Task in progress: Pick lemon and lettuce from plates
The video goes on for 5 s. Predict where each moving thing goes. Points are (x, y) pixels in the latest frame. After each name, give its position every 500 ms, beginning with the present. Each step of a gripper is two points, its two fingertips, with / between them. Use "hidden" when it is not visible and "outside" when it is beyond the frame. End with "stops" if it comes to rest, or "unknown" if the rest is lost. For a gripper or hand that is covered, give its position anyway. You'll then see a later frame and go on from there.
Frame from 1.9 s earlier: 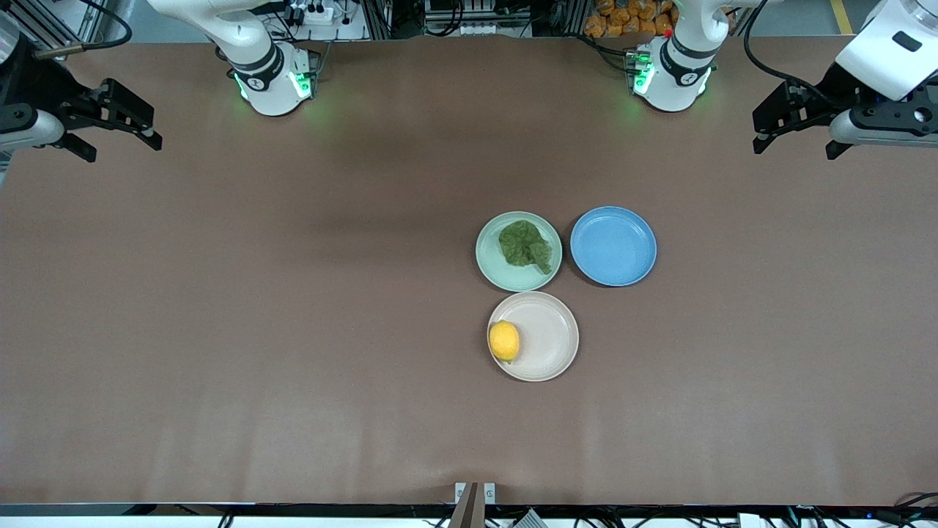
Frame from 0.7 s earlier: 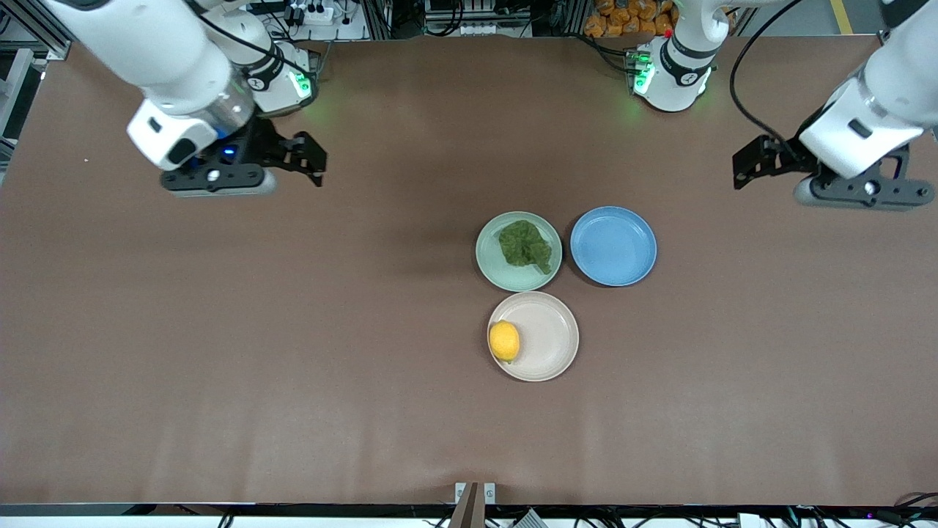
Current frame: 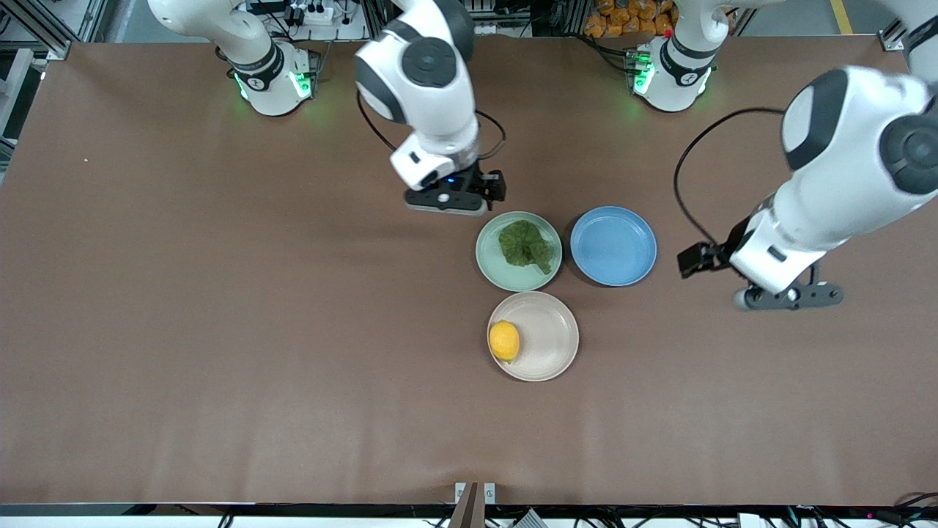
green lettuce leaf: (525, 245) (525, 245) (525, 245) (525, 246) (522, 250) (518, 254) (519, 261) (496, 267) (358, 295) (219, 324) (169, 342)
robot's left gripper: (684, 273)/(737, 270) (657, 311)/(705, 308) (628, 339)/(673, 337) (619, 344)/(662, 342) (616, 344)/(659, 342) (616, 344)/(659, 342) (614, 351)/(656, 349) (603, 358)/(645, 356) (547, 349)/(588, 349) (500, 342)/(539, 345) (489, 337)/(527, 337)
robot's right gripper: (441, 203)/(487, 207) (494, 225)/(535, 231) (497, 245)/(535, 250) (502, 252)/(539, 256) (512, 256)/(533, 258) (522, 260)/(522, 260) (526, 265)/(526, 265) (504, 272)/(504, 272) (386, 287)/(386, 287) (213, 331)/(214, 331) (146, 342)/(146, 342)

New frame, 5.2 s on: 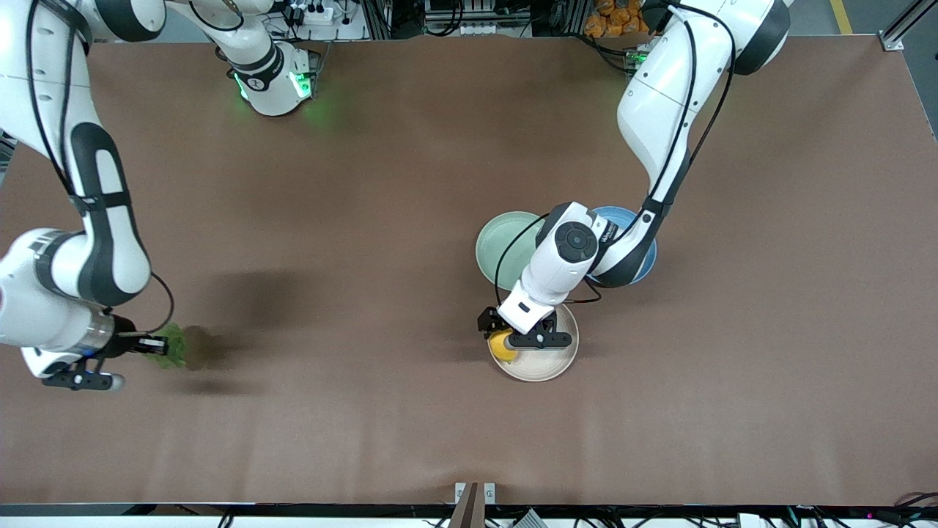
green lettuce leaf: (167, 346) (201, 353) (207, 354) (214, 355) stops
yellow lemon: (503, 343) (503, 343) (531, 348) (559, 353) (590, 356) (643, 332) (701, 315) (757, 310) (762, 315) hidden hidden
robot's left gripper: (485, 336)/(523, 336) (484, 337)/(521, 337) (488, 340)/(514, 339) (502, 353)/(529, 350) (570, 352)/(598, 346) (627, 325)/(655, 322) (684, 307)/(712, 308) (748, 299)/(777, 303) (753, 305)/(784, 310) (739, 312)/(779, 319) (715, 322)/(756, 322)
robot's right gripper: (159, 349)/(160, 349) (201, 359)/(201, 359) (201, 359)/(209, 360) (148, 371)/(186, 375) (103, 366)/(151, 370) (61, 335)/(115, 339) (21, 269)/(80, 272) outside/(49, 229) outside/(56, 199) outside/(61, 192) outside/(62, 177)

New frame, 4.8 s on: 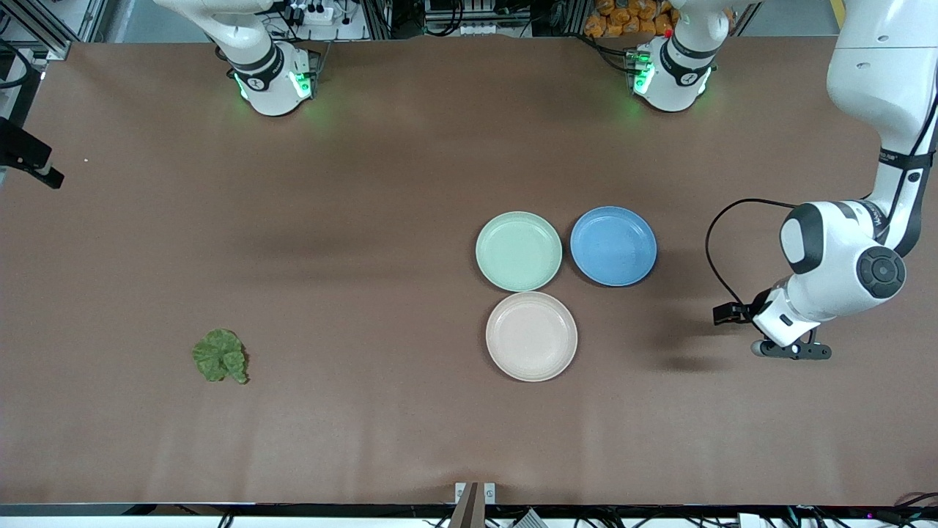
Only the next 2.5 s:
robot's left gripper: (718, 322)/(758, 325) (714, 306)/(755, 303) (726, 271)/(771, 269) (766, 251)/(821, 249) (793, 203)/(854, 203) (791, 179)/(854, 179)
robot's right gripper: outside/(59, 184) (4, 178)/(68, 175) (18, 175)/(82, 171) (20, 174)/(83, 171) (28, 181)/(90, 178) (44, 178)/(106, 173)

